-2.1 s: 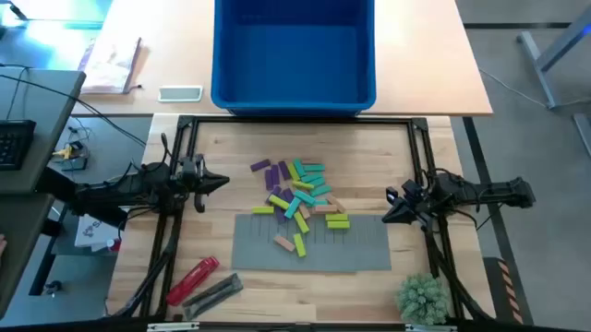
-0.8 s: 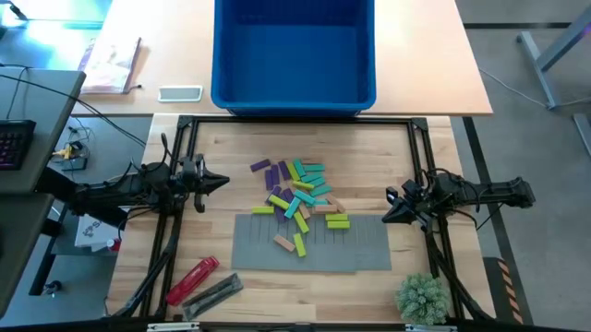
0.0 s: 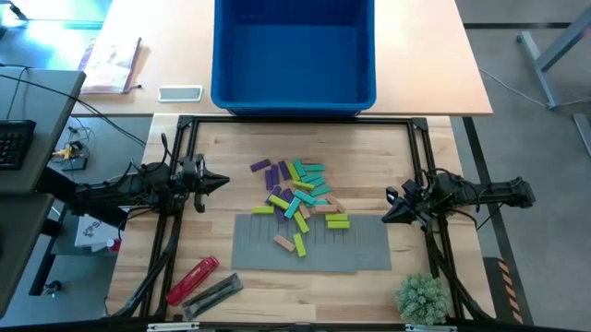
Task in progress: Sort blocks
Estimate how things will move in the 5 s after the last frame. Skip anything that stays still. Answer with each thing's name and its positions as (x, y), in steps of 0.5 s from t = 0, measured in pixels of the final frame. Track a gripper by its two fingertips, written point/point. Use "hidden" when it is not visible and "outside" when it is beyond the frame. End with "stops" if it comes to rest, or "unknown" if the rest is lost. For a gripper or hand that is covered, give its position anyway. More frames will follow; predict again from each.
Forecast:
gray slotted mat: (311, 243) (311, 243) (311, 243) (311, 243) (311, 243) (311, 243) (311, 243) (311, 243) (311, 234) (310, 228) (310, 228)
yellow block: (338, 224) (338, 224) (338, 224) (338, 224) (338, 224) (338, 224) (338, 224) (338, 224) (336, 213) (329, 201) (328, 203)
yellow block: (336, 218) (336, 218) (336, 218) (336, 218) (336, 218) (336, 218) (336, 218) (336, 218) (335, 203) (332, 189) (332, 189)
yellow block: (299, 244) (299, 244) (299, 244) (299, 244) (299, 244) (299, 244) (299, 244) (299, 244) (301, 238) (305, 231) (305, 231)
robot's left gripper: (229, 180)/(229, 180) (229, 180)/(229, 180) (229, 180)/(229, 180) (229, 180)/(229, 180) (229, 180)/(229, 180) (229, 180)/(229, 180) (229, 180)/(229, 180) (228, 177)/(228, 177) (224, 163)/(224, 163) (231, 168)/(231, 168) (245, 188)/(245, 189)
robot's right gripper: (382, 222)/(382, 222) (381, 220)/(381, 220) (378, 212)/(378, 212) (378, 164)/(378, 164) (345, 192)/(346, 187) (335, 222)/(336, 215) (333, 231)/(334, 221) (339, 233)/(340, 222) (337, 220)/(339, 210) (329, 208)/(331, 198) (309, 228)/(310, 217)

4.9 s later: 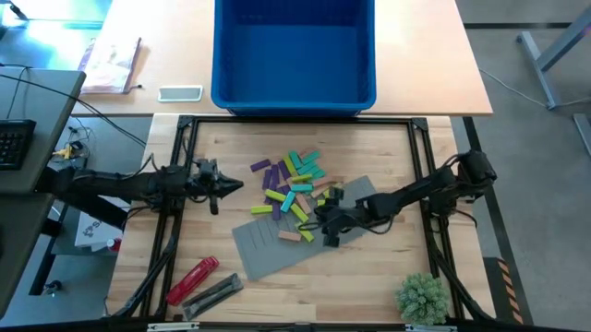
yellow block: (305, 231) (305, 231) (305, 231) (305, 231) hidden hidden (315, 225) stops
yellow block: (299, 213) (299, 213) (299, 213) (299, 213) (299, 213) hidden (311, 195) stops
yellow block: (275, 196) (275, 196) (275, 196) (275, 196) (274, 195) (271, 192) (267, 188) (266, 187) (265, 186) stops
yellow block: (301, 178) (301, 178) (301, 178) (301, 178) (301, 177) (303, 175) (308, 168) stops
tan block: (289, 236) (289, 236) (289, 236) (289, 236) hidden hidden hidden hidden hidden hidden (298, 194)
teal block: (288, 201) (288, 201) (288, 201) (288, 201) (288, 199) (287, 194) (286, 188) (285, 186) (286, 185) stops
teal block: (301, 187) (301, 187) (301, 187) (301, 187) (301, 187) (303, 184) (307, 176) stops
robot's left gripper: (244, 185)/(244, 185) (249, 197)/(248, 204) (248, 218)/(246, 226) (247, 230)/(245, 239) (255, 230)/(254, 238) (261, 233)/(260, 242) (261, 234)/(260, 243) (261, 234)/(260, 243) (261, 234)/(260, 243) (265, 237)/(264, 246) (283, 228)/(282, 237)
robot's right gripper: (313, 223)/(314, 212) (298, 244)/(299, 232) (279, 264)/(281, 252) (280, 248)/(283, 236) (285, 229)/(288, 218) (287, 207)/(289, 197) (281, 209)/(282, 199) (280, 215)/(280, 204) (293, 196)/(295, 186) (313, 247)/(314, 236) (313, 246)/(313, 235)

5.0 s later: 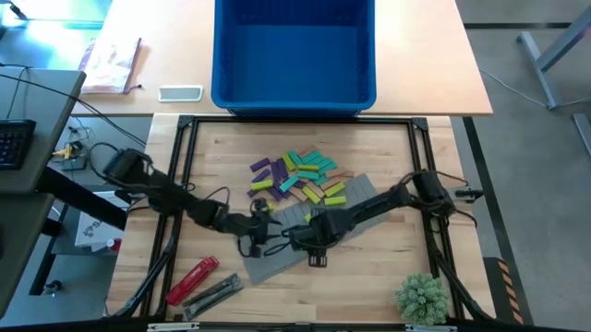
gray slotted mat: (312, 229) (312, 229) (312, 230) (312, 230) (311, 230) (314, 225) (313, 227) (310, 229) (307, 231) (304, 243) (304, 243)
yellow block: (335, 200) (337, 200) (339, 200) (339, 200) (337, 200) (338, 192) (336, 175) (336, 161) stops
yellow block: (334, 189) hidden hidden (342, 184) (340, 185) (340, 180) (344, 166) (354, 156) stops
yellow block: (313, 222) hidden hidden (314, 198) (312, 198) (313, 194) (312, 192) (311, 195) (312, 201) (313, 216) (313, 216)
yellow block: (311, 195) (307, 190) (303, 185) stops
yellow block: (263, 208) (263, 209) (262, 209) (262, 209) (263, 209) (265, 207) (266, 207) (265, 207) (262, 204) (255, 199) (252, 197)
robot's left gripper: (283, 228)/(282, 237) (286, 232)/(285, 241) (285, 233)/(284, 241) (285, 233)/(284, 241) (289, 231)/(287, 240) (307, 230)/(306, 238) (304, 237)/(302, 245) (301, 238)/(300, 246) (296, 215)/(295, 223) (301, 223)/(300, 232) (300, 224)/(299, 233)
robot's right gripper: (313, 246)/(313, 235) (316, 219)/(316, 208) (332, 205)/(334, 194) (330, 216)/(334, 206) (325, 230)/(332, 222) (327, 203)/(335, 198) (325, 185)/(333, 179) (321, 185)/(329, 179) (337, 213)/(345, 207) (323, 224)/(330, 216) (315, 224)/(321, 215)

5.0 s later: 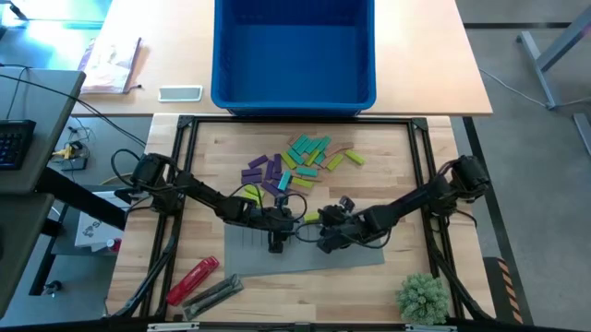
gray slotted mat: (304, 243) (304, 243) (305, 243) (304, 243) (302, 243) (301, 243) (301, 242) (301, 239) (302, 235) stops
yellow block: (313, 216) (313, 216) (314, 212) (317, 207) (318, 207) (318, 207) (317, 205) (315, 202) (314, 198) (313, 195) (313, 194)
robot's left gripper: (300, 224)/(299, 233) (291, 234)/(289, 243) (290, 237)/(289, 245) (289, 236)/(287, 245) (290, 235)/(288, 244) (289, 222)/(288, 232) (291, 221)/(290, 230) (287, 207)/(286, 216) (282, 204)/(282, 213) (282, 206)/(283, 214) (283, 209)/(283, 217)
robot's right gripper: (315, 224)/(321, 215) (307, 224)/(311, 214) (314, 220)/(316, 210) (310, 202)/(313, 192) (307, 223)/(311, 212) (305, 258)/(308, 247) (313, 281)/(314, 269) (308, 261)/(311, 250) (312, 269)/(312, 257) (311, 265)/(310, 254) (311, 258)/(311, 248)

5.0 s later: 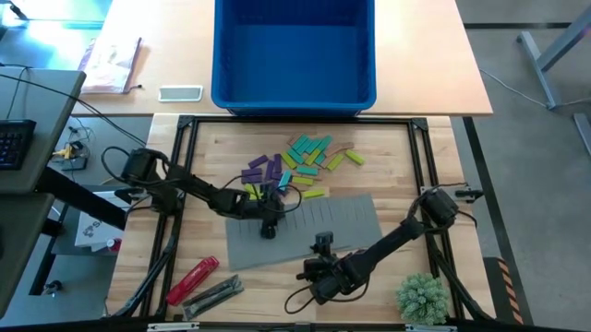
robot's right gripper: (311, 258)/(311, 248) (311, 256)/(311, 246) (312, 257)/(312, 247) (317, 259)/(317, 248) (317, 258)/(316, 247) (317, 257)/(316, 247) (317, 257)/(316, 247) (317, 257)/(316, 247) (306, 242)/(306, 231) (311, 247)/(311, 237) (310, 247)/(310, 236)

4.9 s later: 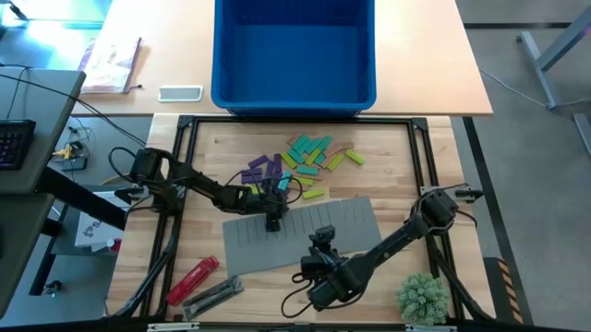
robot's left gripper: (288, 202)/(289, 210) (290, 202)/(291, 210) (287, 201)/(288, 209) (286, 199)/(286, 207) (285, 200)/(286, 208) (285, 201)/(286, 209) (285, 202)/(286, 210) (284, 202)/(284, 210) (284, 207)/(285, 215) (289, 214)/(288, 222) (289, 212)/(289, 220)
robot's right gripper: (310, 246)/(310, 236) (310, 248)/(310, 237) (309, 252)/(309, 241) (307, 259)/(307, 249) (313, 264)/(312, 254) (313, 271)/(312, 261) (308, 259)/(307, 249) (305, 252)/(304, 243) (312, 267)/(311, 257) stops

